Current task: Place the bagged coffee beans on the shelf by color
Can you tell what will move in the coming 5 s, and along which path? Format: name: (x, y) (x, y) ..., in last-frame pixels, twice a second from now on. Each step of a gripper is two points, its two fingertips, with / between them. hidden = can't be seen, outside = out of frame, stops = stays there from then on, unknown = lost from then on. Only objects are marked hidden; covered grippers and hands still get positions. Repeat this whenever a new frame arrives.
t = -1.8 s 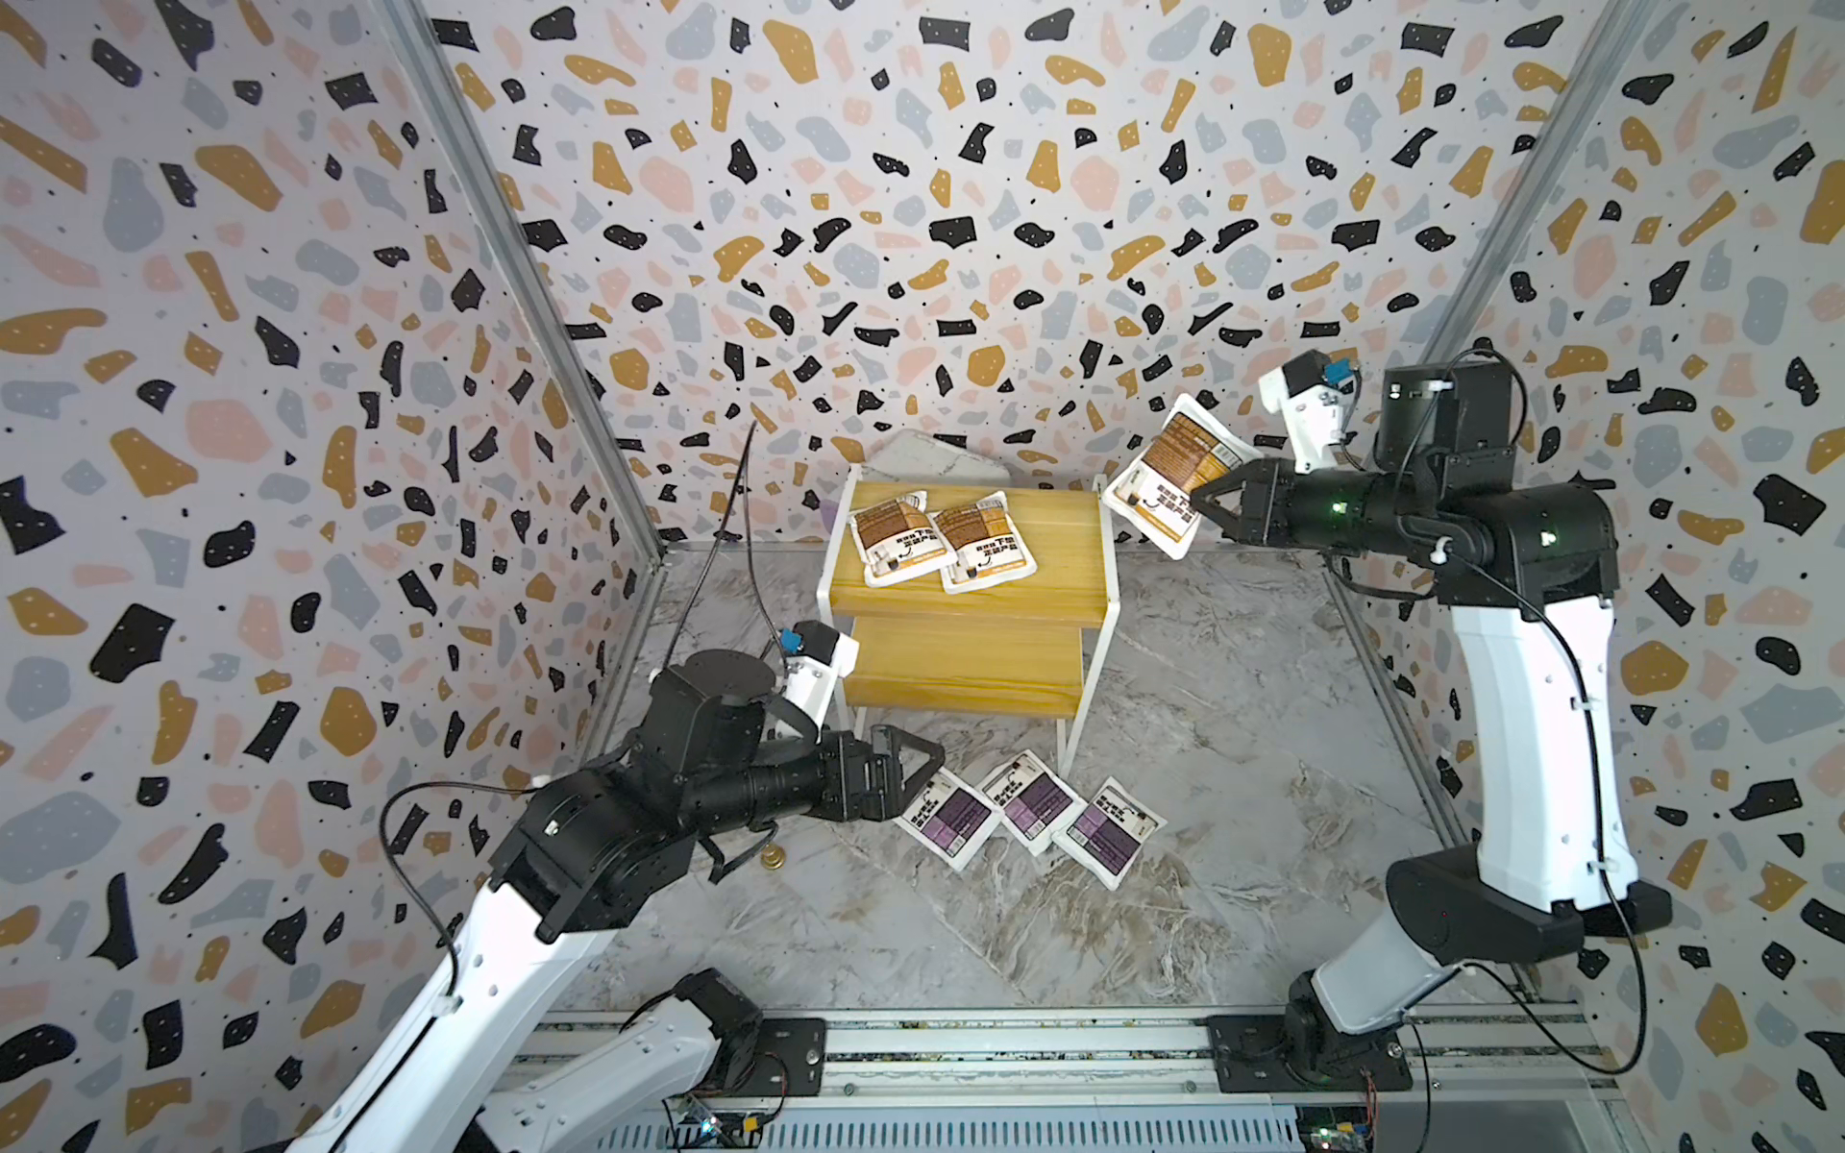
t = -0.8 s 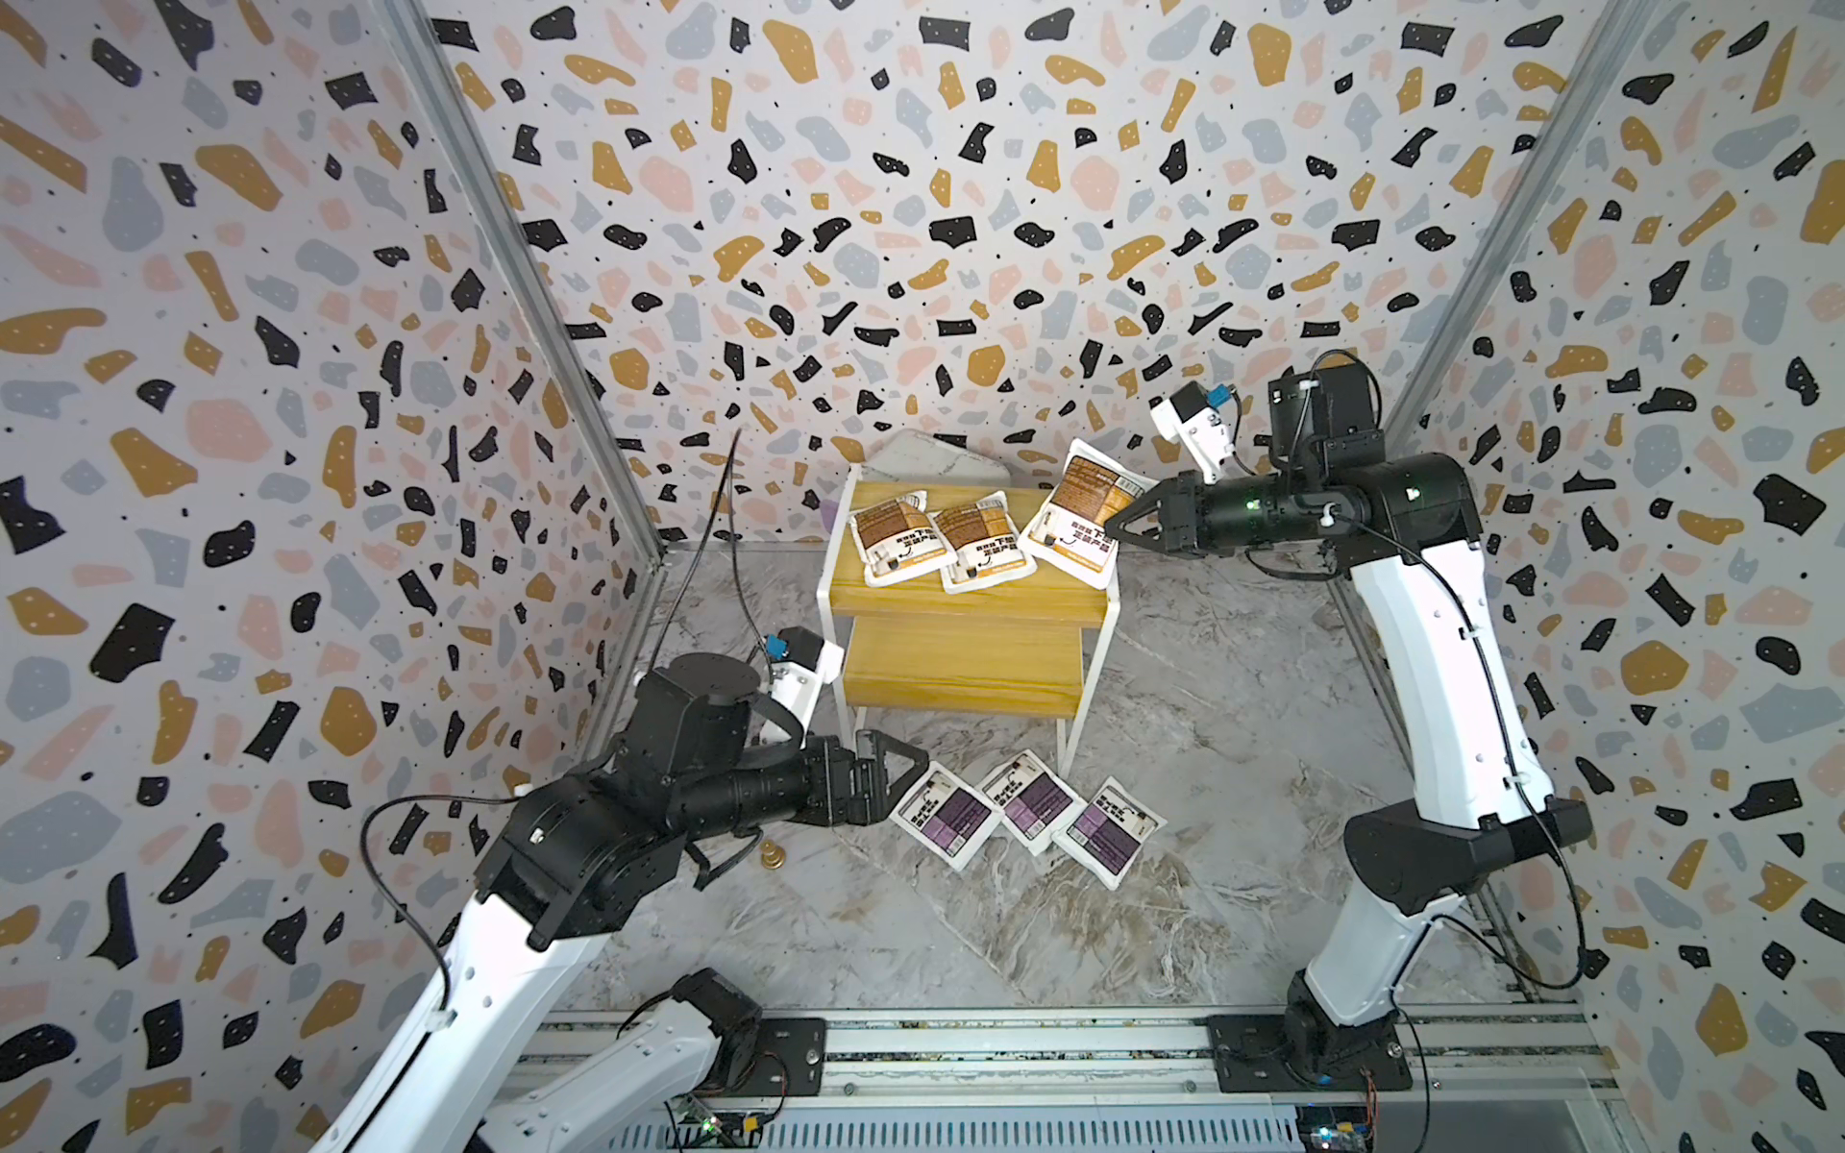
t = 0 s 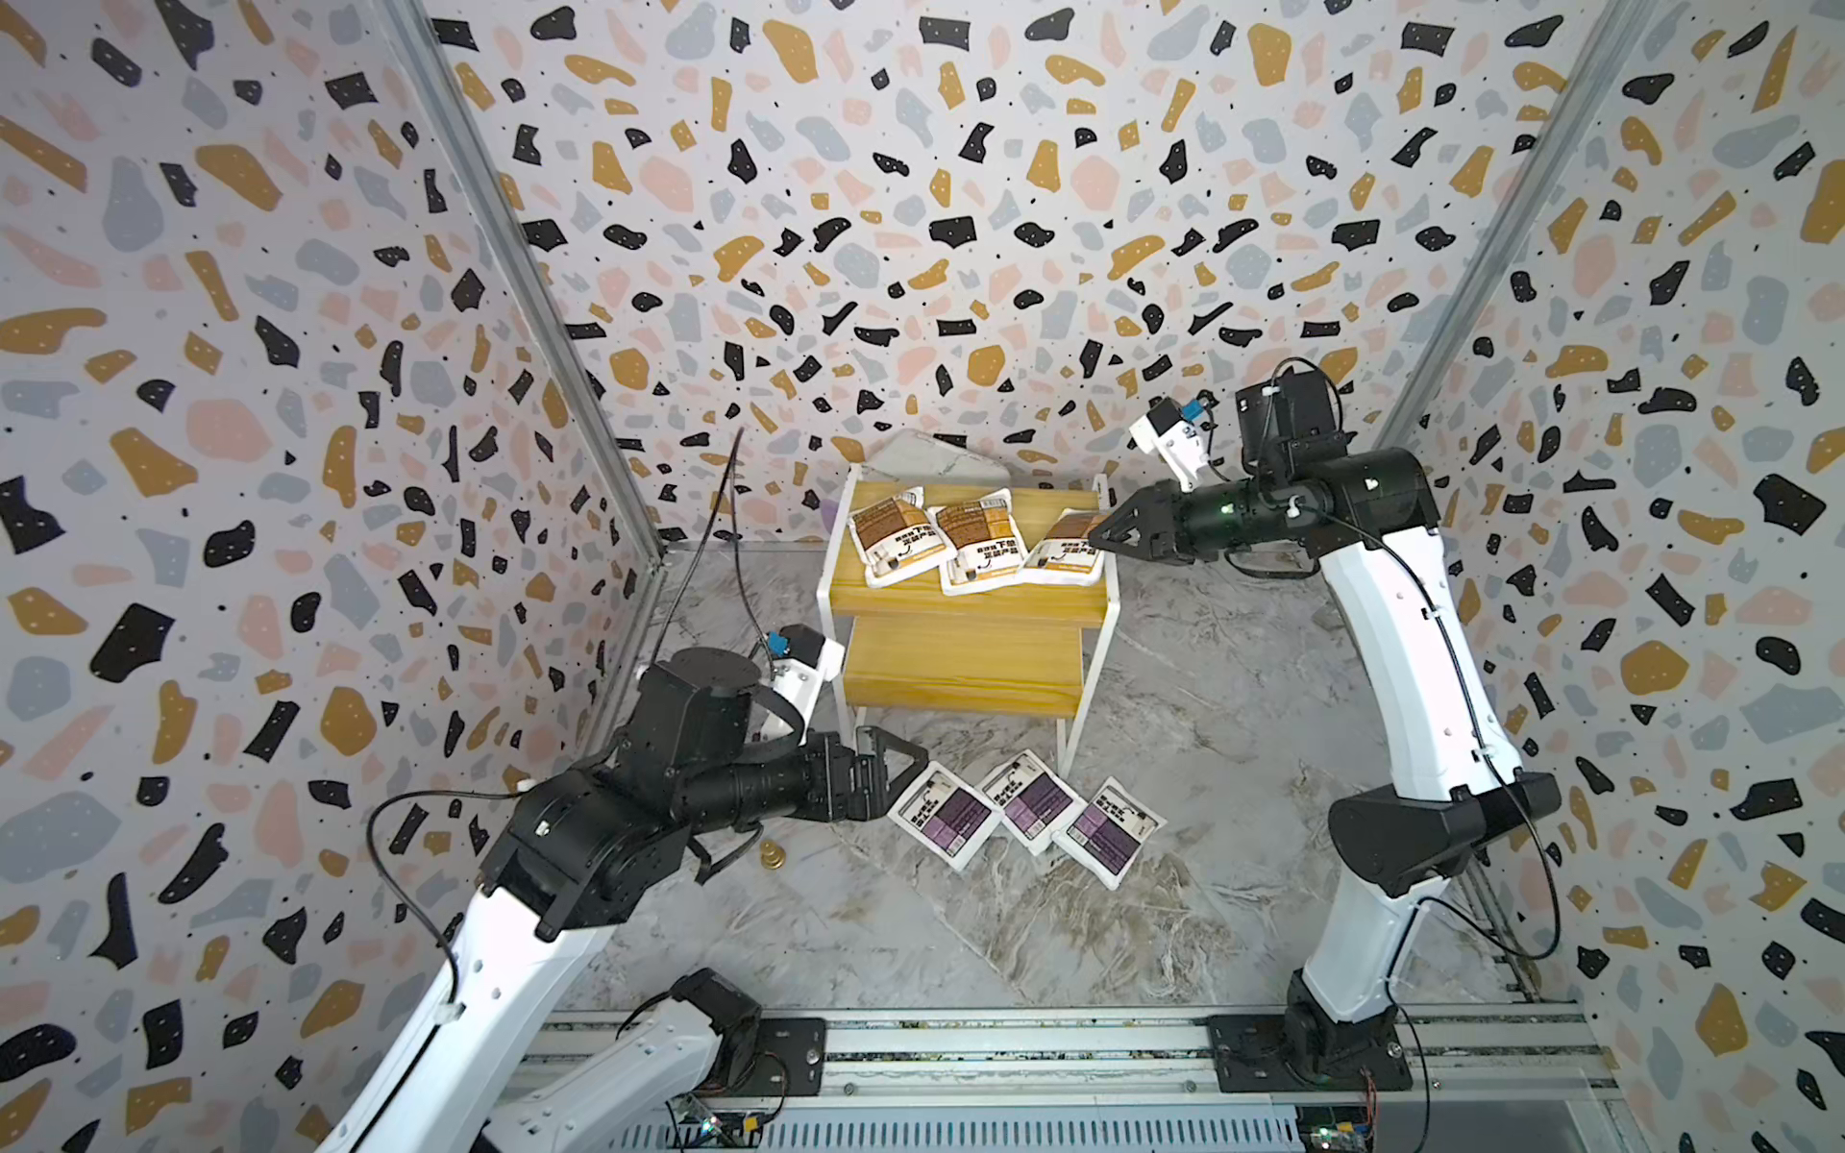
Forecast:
robot's left gripper: (856, 755)/(926, 757) (855, 758)/(925, 758) (848, 763)/(918, 763) (846, 760)/(917, 758) (847, 762)/(916, 757) (846, 760)/(916, 753) (863, 819)/(929, 795) (878, 864)/(935, 833) stops
robot's right gripper: (1086, 540)/(1100, 543) (1076, 530)/(1098, 537) (1058, 510)/(1081, 520) (1089, 520)/(1120, 529) (1072, 554)/(1102, 562) (1063, 556)/(1093, 562) (1124, 739)/(1157, 745) (1144, 876)/(1183, 893) (1130, 868)/(1162, 886) (1122, 852)/(1153, 869) (1126, 855)/(1152, 865)

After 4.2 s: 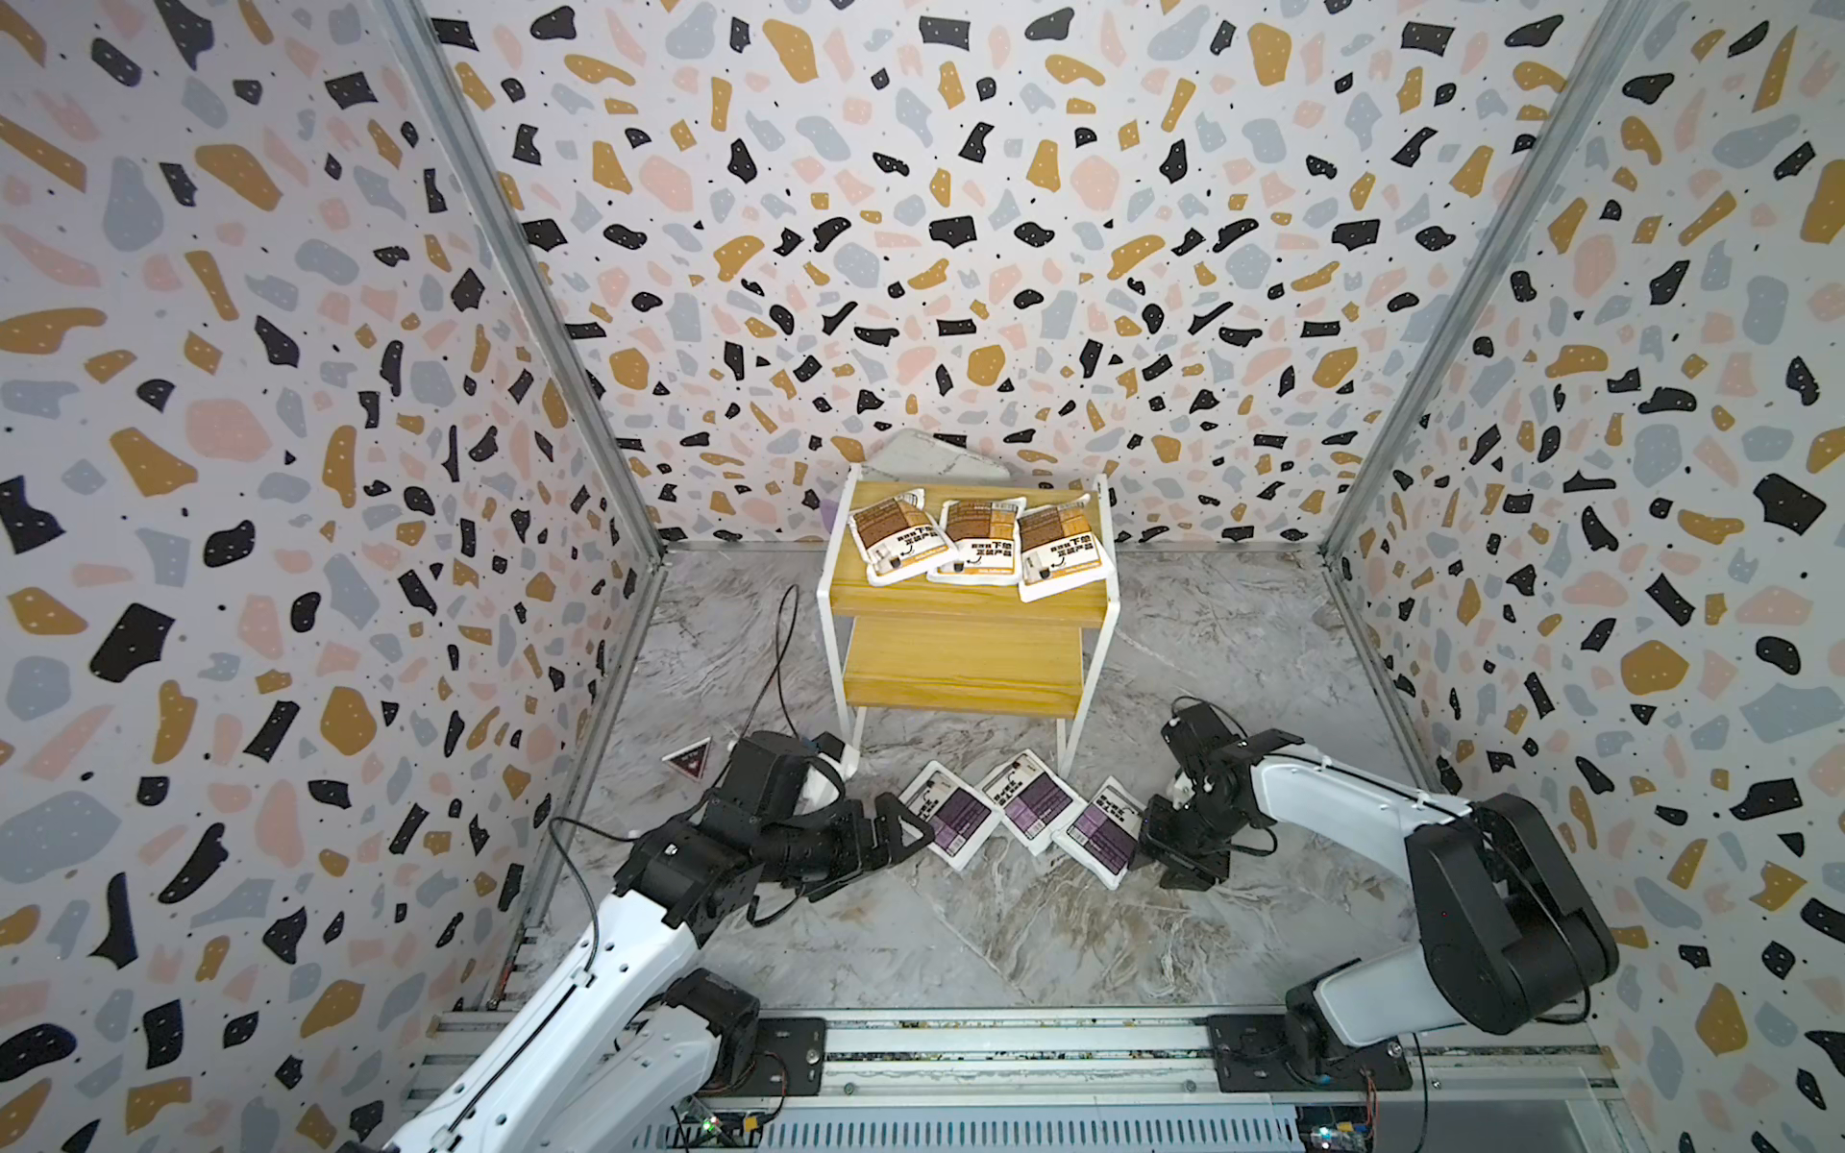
purple coffee bag: (1107, 833) (1108, 833) (1109, 833) (1110, 833) (1109, 833) (1107, 832) (1107, 828) (1123, 841) (1070, 819) (1012, 751) (979, 736)
robot's left gripper: (875, 862)/(933, 834) (871, 858)/(931, 832) (869, 855)/(930, 829) (871, 855)/(932, 828) (904, 841)/(960, 823) (914, 838)/(971, 835) (898, 848)/(957, 848) (897, 846)/(957, 842) (881, 823)/(930, 797) (890, 814)/(925, 767) (925, 777)/(952, 739)
robot's right gripper: (1129, 866)/(1161, 884) (1120, 849)/(1151, 865) (1134, 858)/(1153, 864) (1170, 870)/(1170, 870) (1135, 870)/(1164, 881) (1119, 839)/(1145, 850) (1130, 838)/(1137, 839) (1159, 845)/(1161, 846) (1100, 837)/(1102, 838) (1033, 757)/(1034, 757) (1003, 742)/(1005, 743)

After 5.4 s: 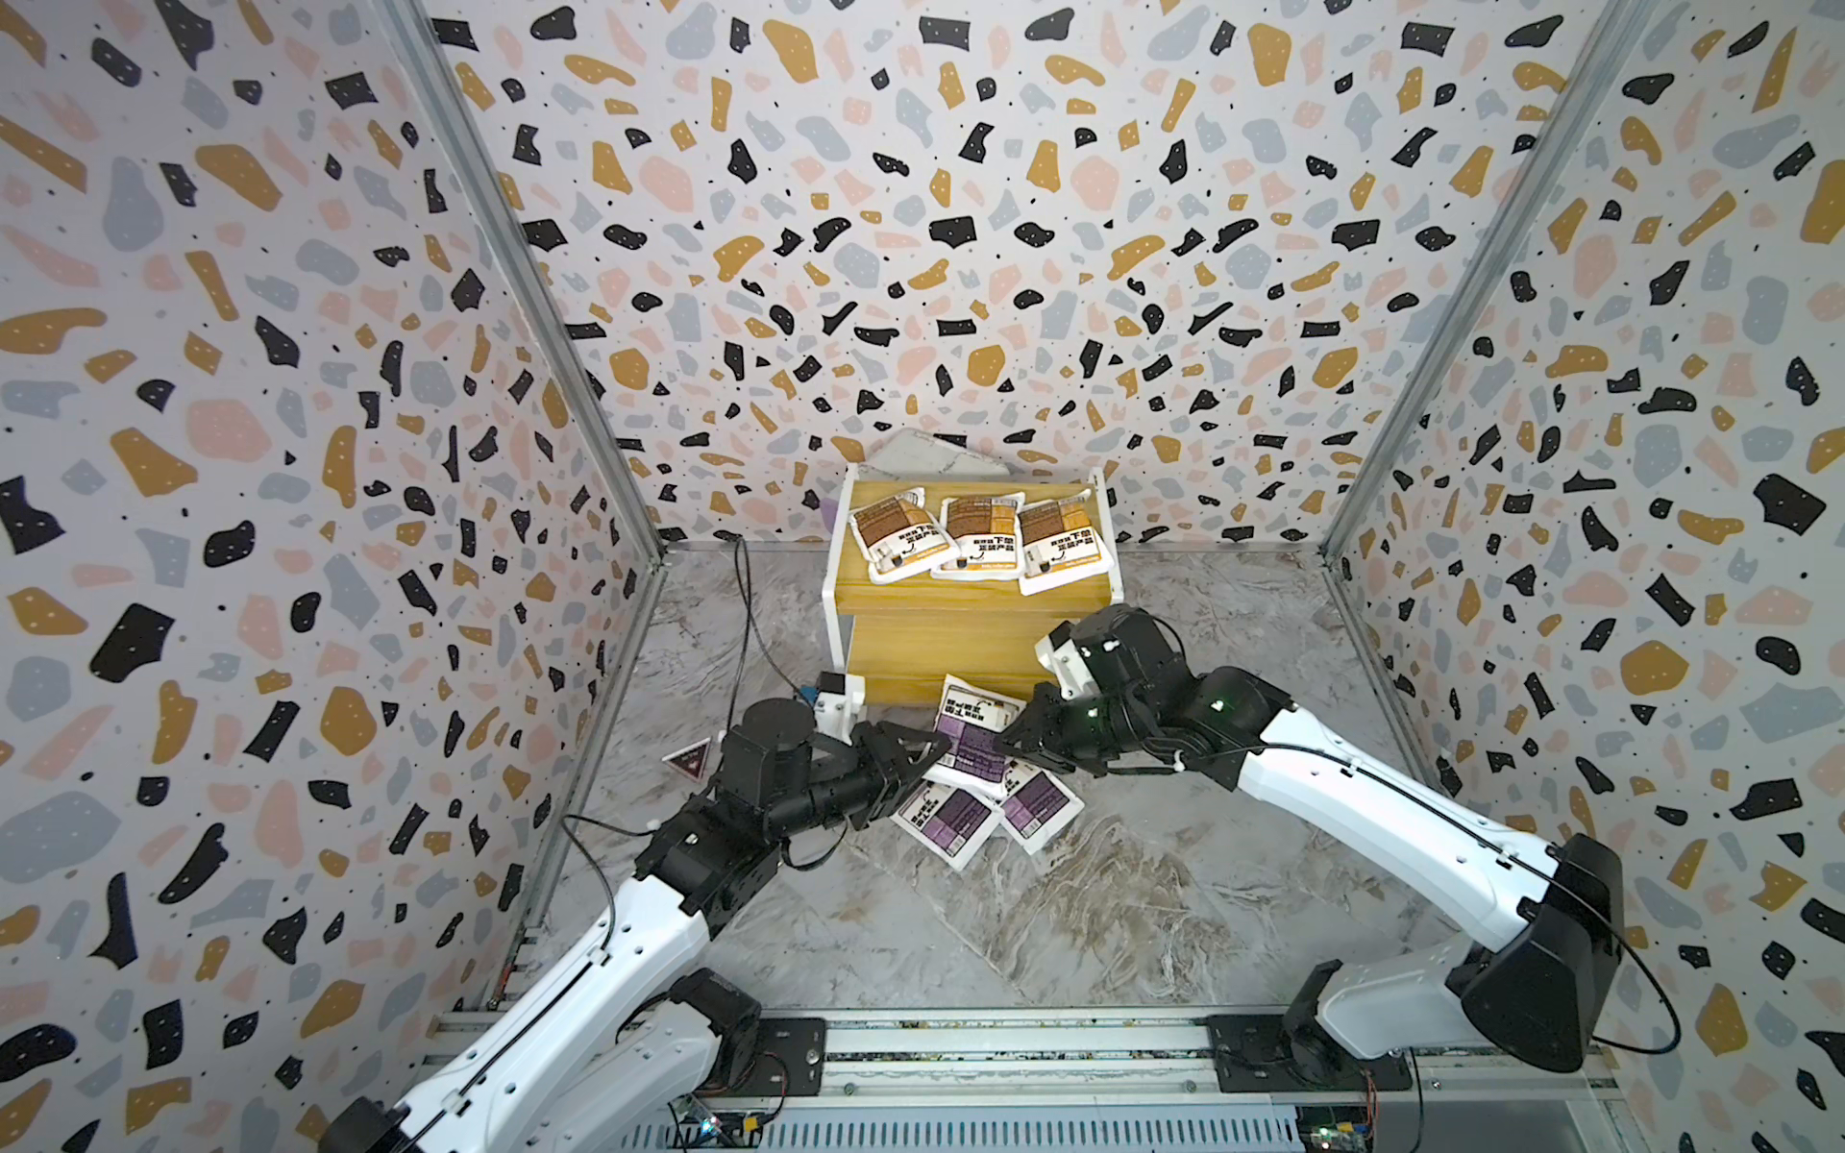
purple coffee bag: (974, 738) (966, 732) (925, 709) (922, 677) stops
robot's left gripper: (939, 756)/(949, 741) (930, 745)/(932, 742) (901, 724)/(903, 721) (899, 691)/(901, 688) (884, 698)/(907, 667) (853, 744)/(899, 694) (847, 836)/(897, 790) (864, 883)/(907, 831) (875, 881)/(912, 831) (875, 854)/(908, 815) (878, 834)/(907, 801)
robot's right gripper: (997, 745)/(999, 746) (989, 739)/(1008, 748) (1038, 757)/(1060, 766) (1037, 762)/(1060, 771) (1035, 764)/(1060, 772) (1038, 775)/(1064, 783) (1048, 839)/(1074, 844) (1051, 866)/(1078, 873) (1035, 851)/(1058, 861) (1001, 848)/(1011, 853) (977, 839)/(981, 841)

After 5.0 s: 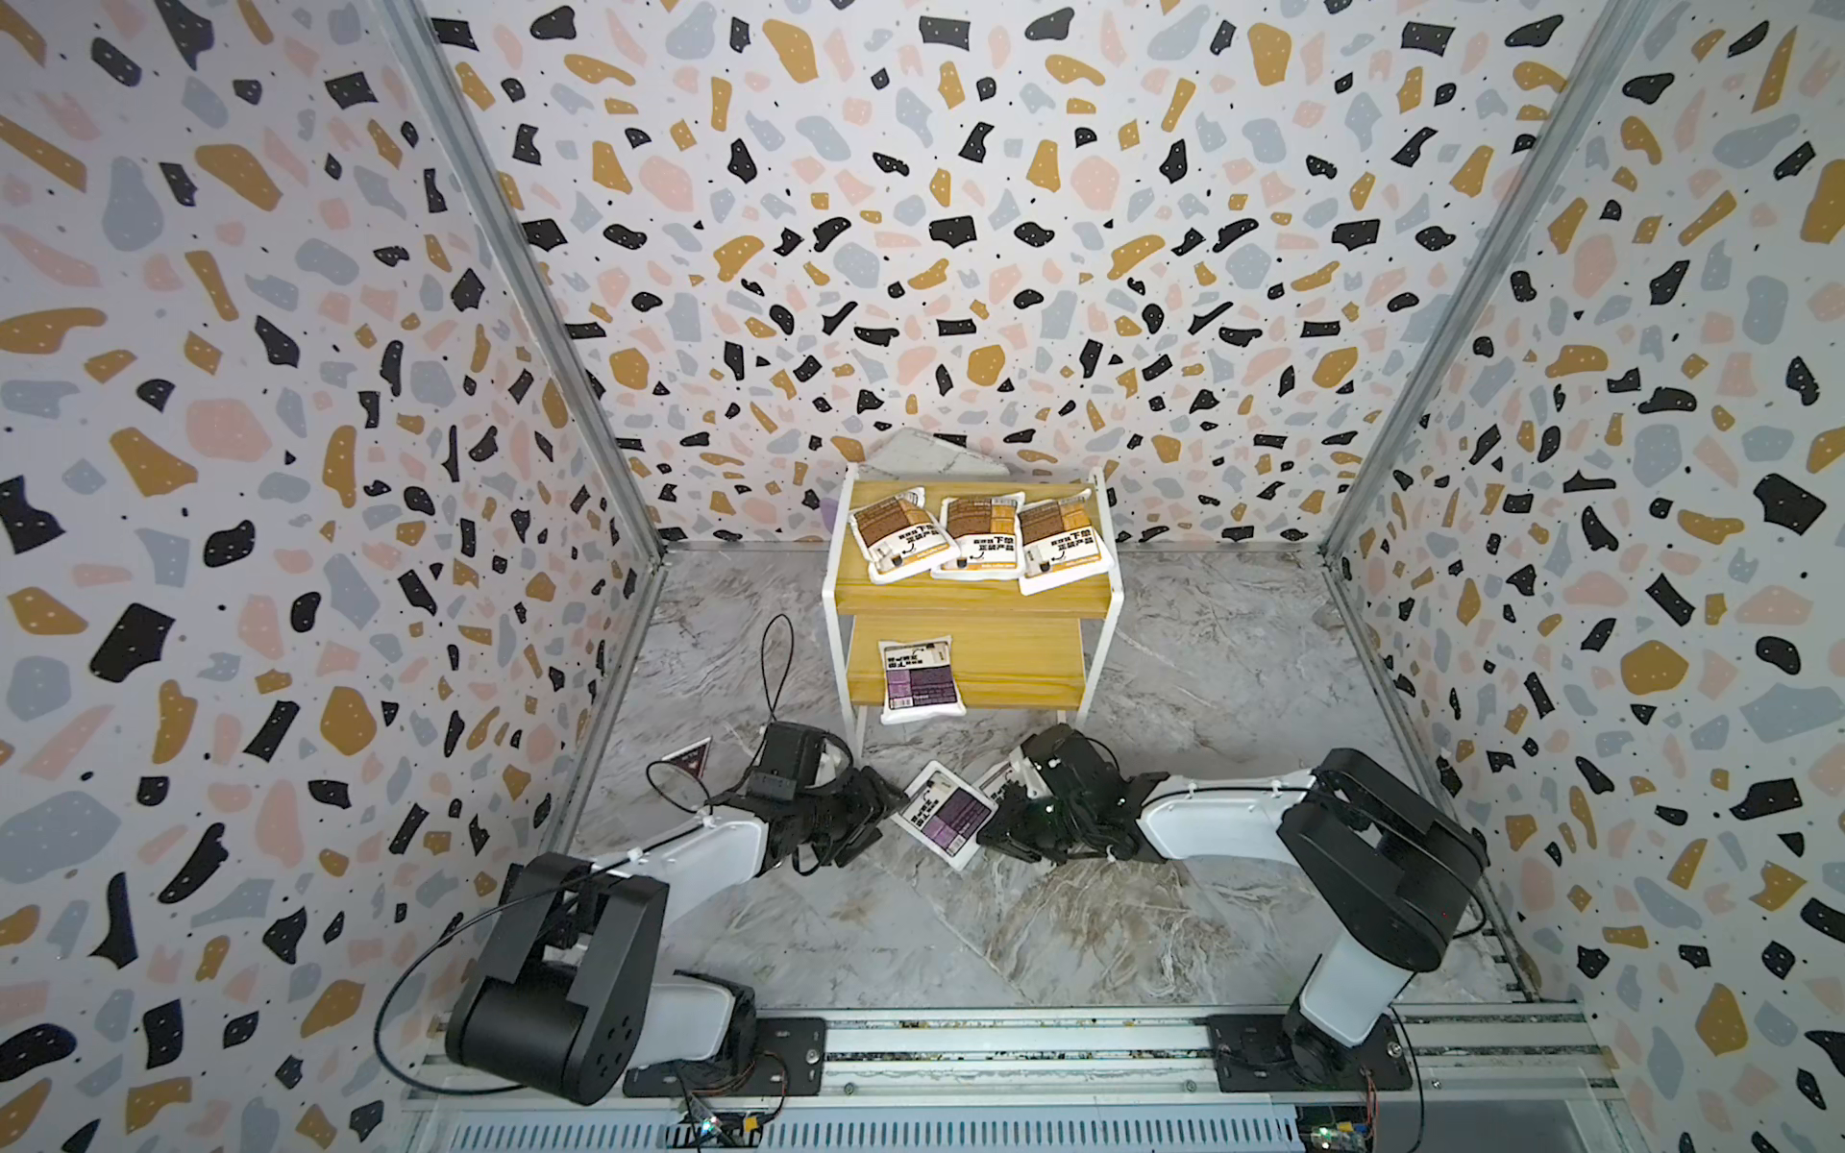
purple coffee bag: (946, 816) (941, 813) (943, 813) (937, 820) (920, 840) (937, 802) (954, 764) (952, 751) (954, 741) (957, 729) (969, 744)
robot's left gripper: (878, 834)/(907, 801) (888, 815)/(911, 789) (900, 802)/(905, 796) (900, 802)/(902, 801) (906, 807)/(907, 806) (919, 763)/(920, 762) (921, 718)/(922, 717) (921, 703)/(921, 701) stops
robot's right gripper: (977, 839)/(981, 841) (974, 845)/(977, 846) (972, 845)/(977, 847) (970, 846)/(995, 855) (1002, 832)/(1035, 841) (1009, 819)/(1029, 829) (1000, 793)/(1007, 794) (988, 776)/(992, 780) (984, 771)/(991, 776) (984, 744)/(984, 751) (998, 757)/(998, 761)

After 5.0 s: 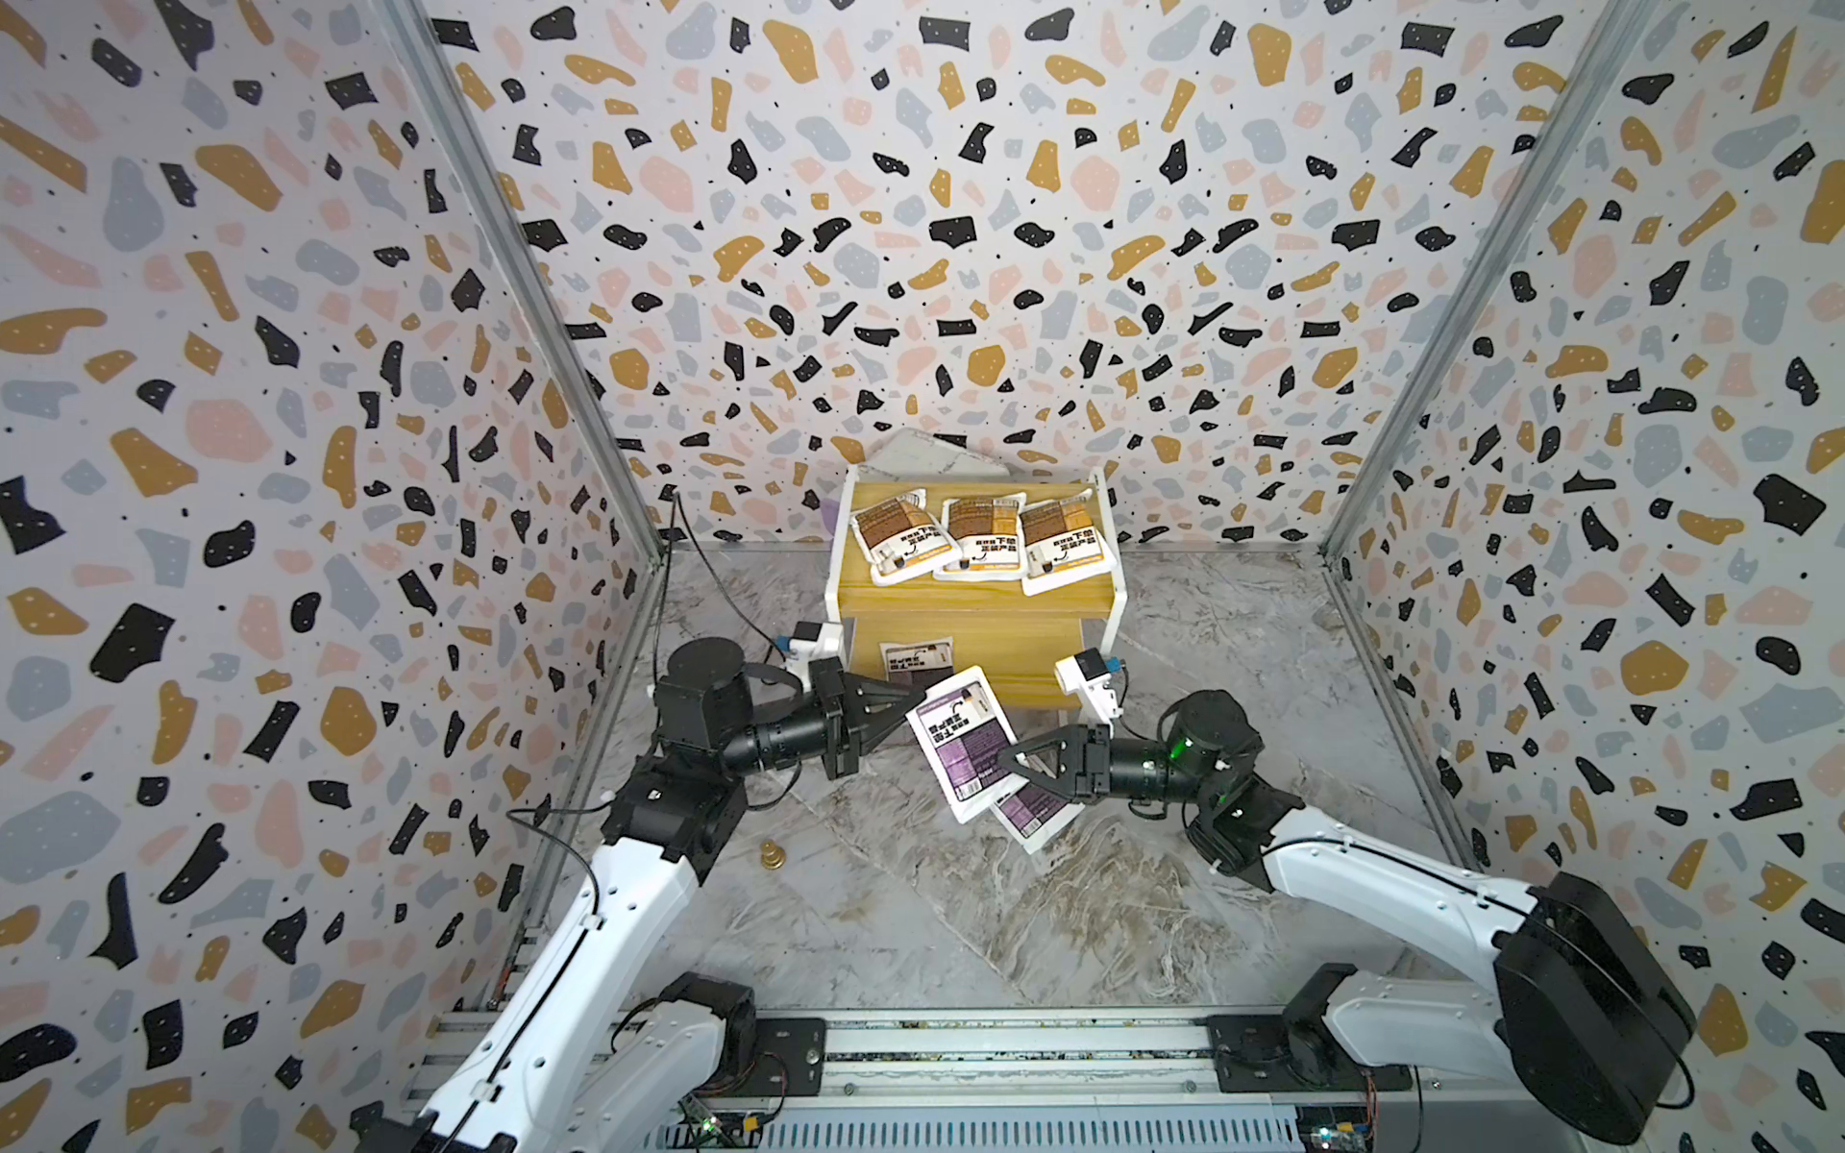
purple coffee bag: (969, 744) (990, 736) (1005, 713) (1003, 706) (995, 692) (997, 684) (997, 680) stops
robot's left gripper: (924, 697)/(924, 695) (902, 742)/(925, 681) (845, 775)/(891, 719) (837, 794)/(885, 740) (833, 797)/(882, 744) (832, 804)/(881, 751) (833, 806)/(881, 752) (840, 828)/(886, 772) (848, 850)/(888, 790) stops
robot's right gripper: (998, 757)/(998, 761) (1022, 758)/(1023, 759) (1047, 723)/(1050, 724) (1029, 719)/(1033, 721) (1021, 704)/(1025, 704) (1020, 690)/(1035, 694) (1011, 686)/(1049, 698) (1044, 725)/(1077, 736) (1042, 782)/(1045, 783) (1008, 755)/(1008, 755) (1001, 723)/(1001, 723)

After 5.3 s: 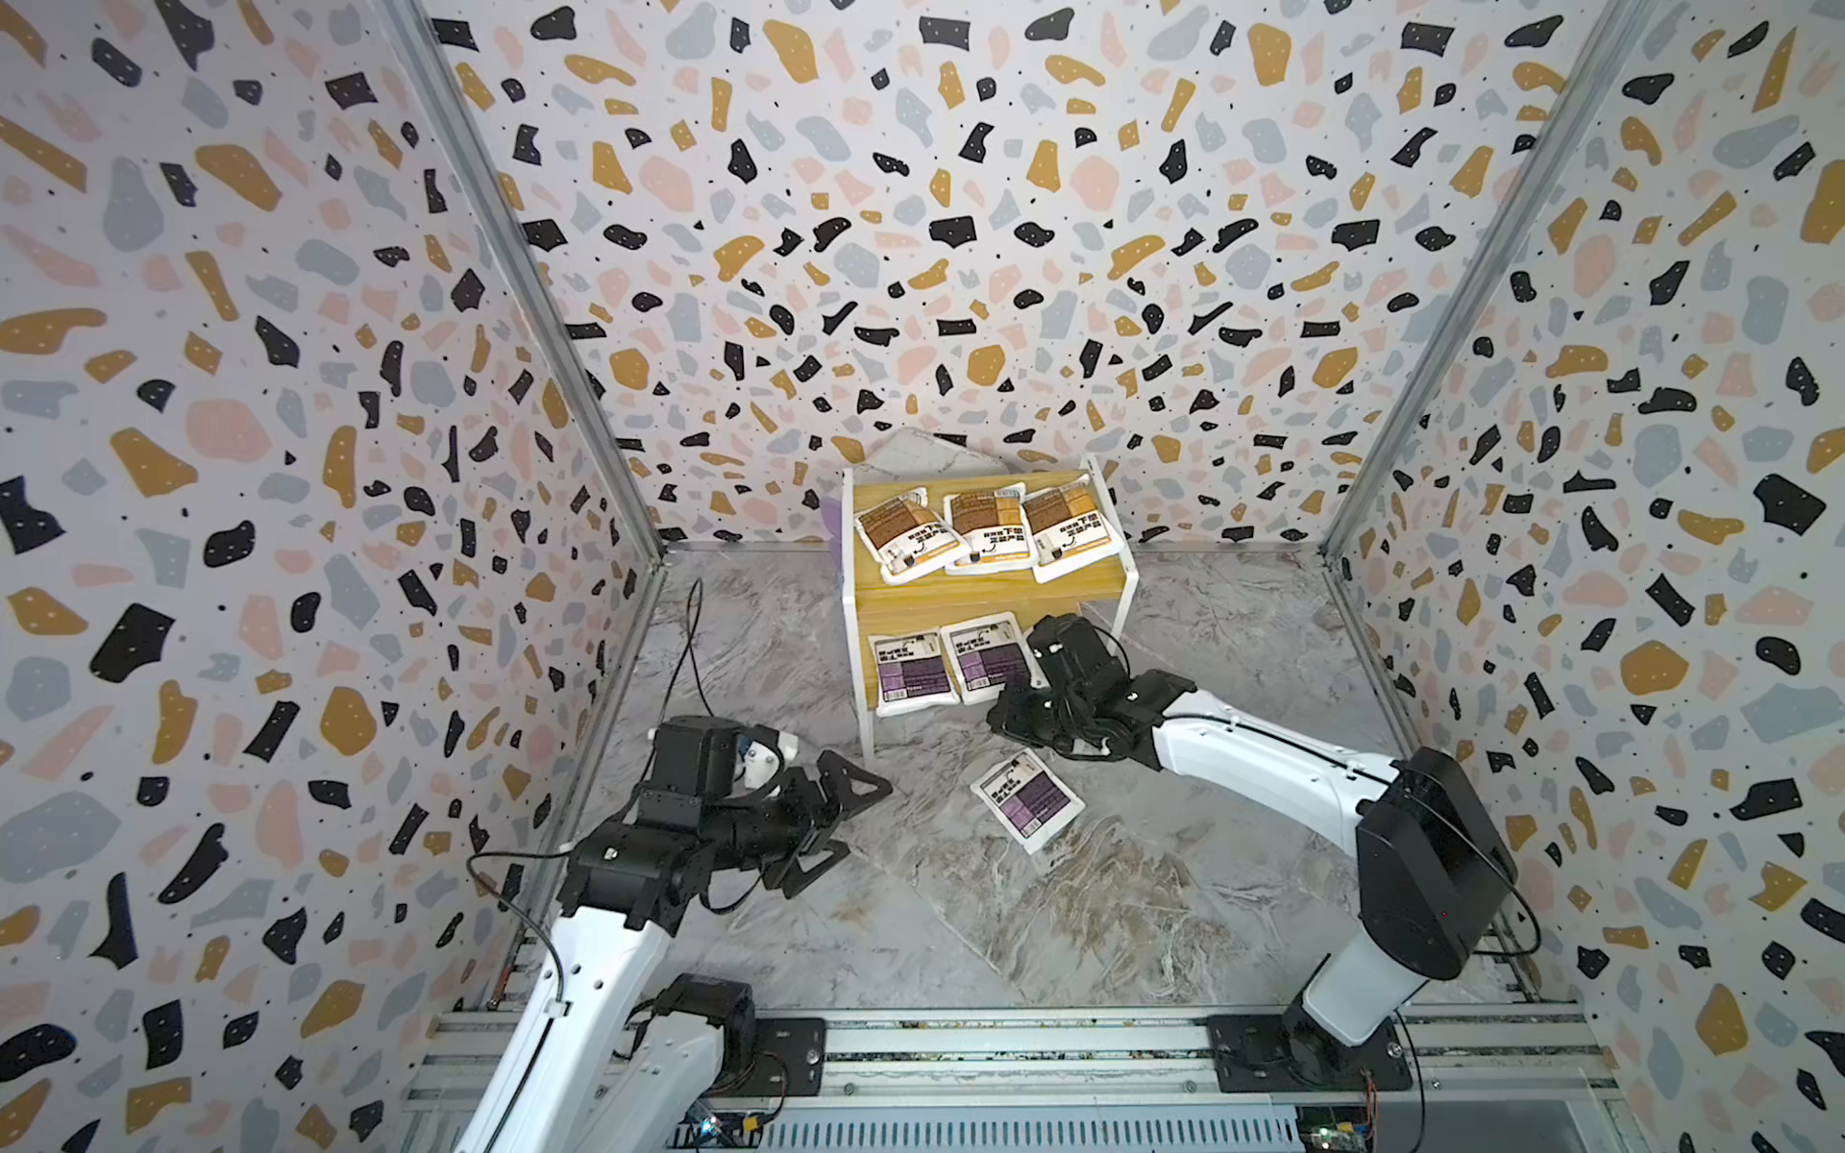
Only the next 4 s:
robot's left gripper: (847, 846)/(889, 787) (848, 845)/(889, 785) (872, 868)/(914, 812) (883, 880)/(928, 833) (881, 858)/(927, 819) (881, 858)/(928, 822) (882, 864)/(928, 828) (894, 858)/(938, 826) (928, 832)/(965, 810)
robot's right gripper: (989, 717)/(989, 717) (990, 720)/(991, 720) (1042, 794)/(1070, 807) (1056, 800)/(1088, 813) (1053, 797)/(1086, 809) (1029, 820)/(1056, 830) (1038, 828)/(1065, 838) (1034, 816)/(1056, 828) (1026, 808)/(1043, 819)

